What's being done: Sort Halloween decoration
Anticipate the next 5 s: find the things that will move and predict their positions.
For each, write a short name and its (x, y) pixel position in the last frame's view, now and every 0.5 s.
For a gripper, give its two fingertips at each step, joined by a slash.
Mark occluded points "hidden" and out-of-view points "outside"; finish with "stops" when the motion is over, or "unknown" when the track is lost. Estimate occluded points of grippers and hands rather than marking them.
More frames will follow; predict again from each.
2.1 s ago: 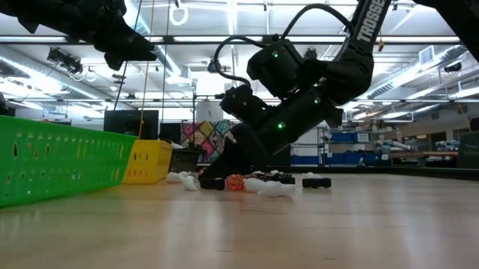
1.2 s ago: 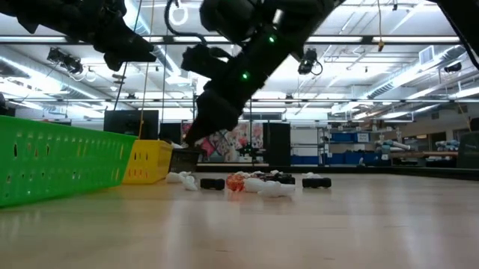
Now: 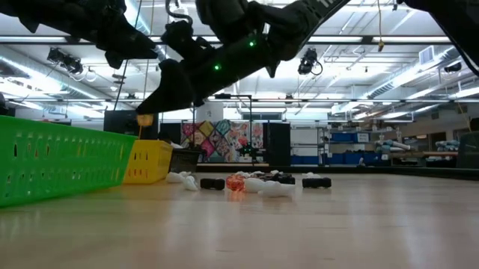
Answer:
small white ghost: (310, 176) (310, 176) (310, 176) (310, 176) (310, 176) (310, 176) (310, 176) hidden hidden hidden (284, 154)
robot's right gripper: (139, 111)/(144, 111) (154, 105)/(161, 104) (194, 122)/(198, 119) (233, 132)/(236, 130) (262, 145)/(267, 143) (275, 154)/(279, 152) (290, 172)/(294, 169) (302, 178)/(307, 173) (307, 184)/(310, 182) (307, 184)/(309, 182) (237, 124)/(239, 125)

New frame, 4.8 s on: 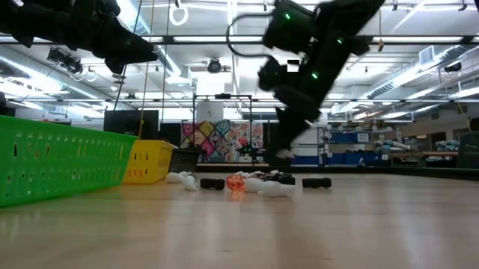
robot's right gripper: (269, 151)/(271, 151) (197, 108)/(200, 109) (161, 123)/(165, 124) (172, 119)/(180, 120) (212, 152)/(219, 152) (233, 178)/(241, 176) (235, 177)/(238, 176) (223, 161)/(226, 161) (188, 110)/(191, 111) (186, 96)/(190, 98) (165, 123)/(170, 124)

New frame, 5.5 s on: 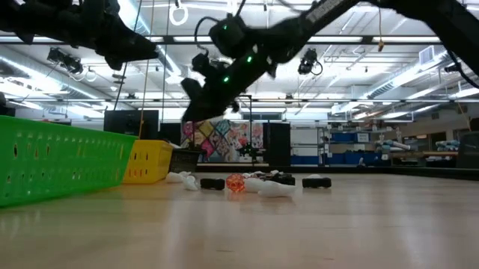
robot's left gripper: (156, 55)/(155, 49) (152, 65)/(152, 59) (154, 65)/(154, 59) (157, 68)/(156, 61) (157, 67)/(157, 60) (157, 68)/(156, 61) (157, 68)/(156, 61) (157, 68)/(156, 61) (157, 68)/(156, 62) (157, 68)/(156, 62) (160, 46)/(159, 39)
robot's right gripper: (183, 119)/(192, 120) (239, 131)/(246, 129) (252, 142)/(260, 142) (260, 152)/(270, 153) (265, 162)/(275, 161) (266, 179)/(276, 178) (272, 178)/(275, 178) (266, 174)/(267, 174) (267, 173)/(268, 173) (274, 171)/(279, 167) (274, 177)/(279, 175)

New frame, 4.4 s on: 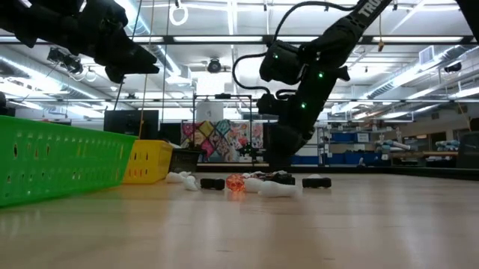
small white ghost: (280, 173) (277, 173) (275, 173) (265, 168) hidden hidden hidden hidden hidden hidden hidden
robot's left gripper: (157, 68)/(156, 62) (159, 59)/(159, 52) (153, 41)/(152, 34) (156, 35)/(154, 30) (157, 38)/(155, 33) (157, 36)/(156, 31) (156, 40)/(154, 35) (160, 56)/(158, 51) (169, 70)/(165, 64) (194, 79)/(187, 73) (229, 120)/(213, 114)
robot's right gripper: (272, 169)/(278, 165) (276, 178)/(281, 175) (276, 178)/(278, 177) (267, 172)/(269, 172) (214, 121)/(217, 122) (166, 124)/(170, 124) (161, 135)/(168, 137) (190, 94)/(197, 95) (232, 79)/(238, 82) (283, 115)/(287, 117) (313, 117)/(316, 118)

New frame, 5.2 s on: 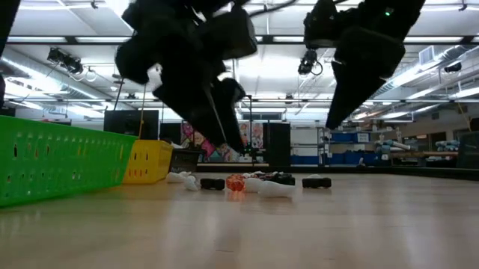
robot's left gripper: (239, 148)/(224, 146) (243, 173)/(235, 175) (244, 187)/(238, 192) (240, 189)/(233, 195) (237, 191)/(234, 193) (240, 182)/(237, 184) (236, 160)/(235, 161) (220, 140)/(220, 140) (238, 170)/(232, 174) (238, 183)/(234, 187) (236, 185)/(234, 186)
robot's right gripper: (329, 129)/(330, 128) (331, 135)/(333, 133) (330, 134)/(332, 133) (330, 134)/(332, 133) (330, 134)/(332, 133) (333, 135)/(335, 133) (330, 115)/(333, 115) (326, 102)/(329, 103) (320, 104)/(325, 106) stops

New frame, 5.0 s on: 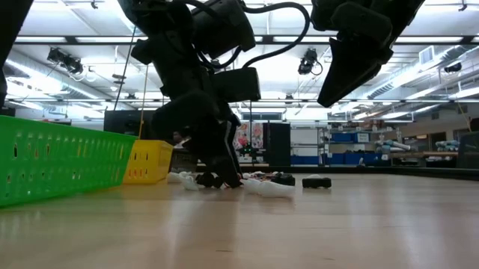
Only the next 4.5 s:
translucent orange pumpkin: (232, 180) (228, 161) (234, 175) (232, 178) (230, 181) (230, 182) hidden hidden hidden hidden
robot's left gripper: (236, 185)/(234, 186) (234, 160)/(232, 161) (214, 128)/(213, 128) (192, 101)/(192, 100) (173, 87)/(172, 87) (152, 53)/(152, 52) (149, 50)/(149, 50) (146, 55)/(145, 55) (152, 60)/(151, 60) (154, 59)/(154, 59)
robot's right gripper: (320, 104)/(324, 106) (321, 105)/(325, 107) (323, 106)/(326, 108) (285, 100)/(290, 104) (236, 144)/(243, 145) (225, 188)/(231, 184) (225, 191)/(228, 188) (223, 167)/(226, 165) (173, 102)/(178, 105) (136, 121)/(142, 123)

